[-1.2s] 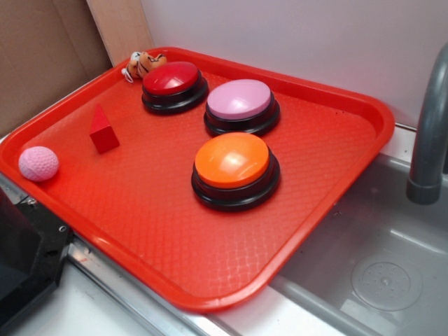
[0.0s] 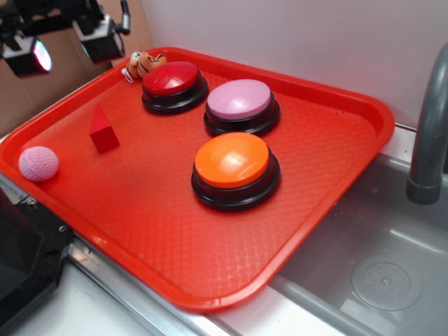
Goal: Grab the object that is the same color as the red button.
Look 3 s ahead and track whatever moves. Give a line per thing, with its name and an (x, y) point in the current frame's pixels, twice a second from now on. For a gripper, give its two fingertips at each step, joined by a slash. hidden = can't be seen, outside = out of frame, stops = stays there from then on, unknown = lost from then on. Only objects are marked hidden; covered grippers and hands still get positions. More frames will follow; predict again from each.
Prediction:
red triangular block: (103, 132) (103, 132) (103, 132) (102, 132) (99, 132) (89, 105) (79, 54)
robot's right gripper: (59, 82)/(116, 72) (88, 126)/(141, 118) (90, 140)/(140, 132) (88, 147)/(135, 140) (100, 146)/(127, 141) (96, 120)/(123, 115) (106, 47)/(130, 45)

